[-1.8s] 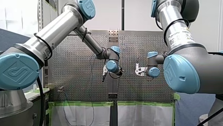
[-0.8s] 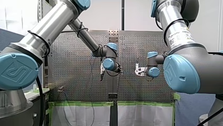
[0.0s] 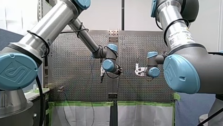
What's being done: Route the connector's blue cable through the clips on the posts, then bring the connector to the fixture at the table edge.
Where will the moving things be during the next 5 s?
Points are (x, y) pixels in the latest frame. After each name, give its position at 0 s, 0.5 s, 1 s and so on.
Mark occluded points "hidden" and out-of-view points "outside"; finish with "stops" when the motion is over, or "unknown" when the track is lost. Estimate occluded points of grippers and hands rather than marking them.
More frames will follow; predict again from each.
robot's left gripper: (119, 71) (118, 73) (117, 73) (117, 70) (115, 64) (113, 58) (109, 54) (105, 54) (101, 62) (96, 69) (94, 69)
robot's right gripper: (143, 71) (143, 71) (143, 71) (143, 71) (143, 71) (143, 71) (143, 71) (143, 72) (143, 72) (147, 66) (149, 57)

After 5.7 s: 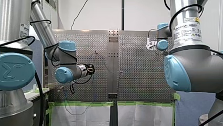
robot's left gripper: (93, 69) (93, 70) (93, 70) (92, 72) (90, 73) stops
robot's right gripper: (158, 45) (166, 50) (167, 50) (167, 51) (165, 51) (164, 52) (165, 54) stops

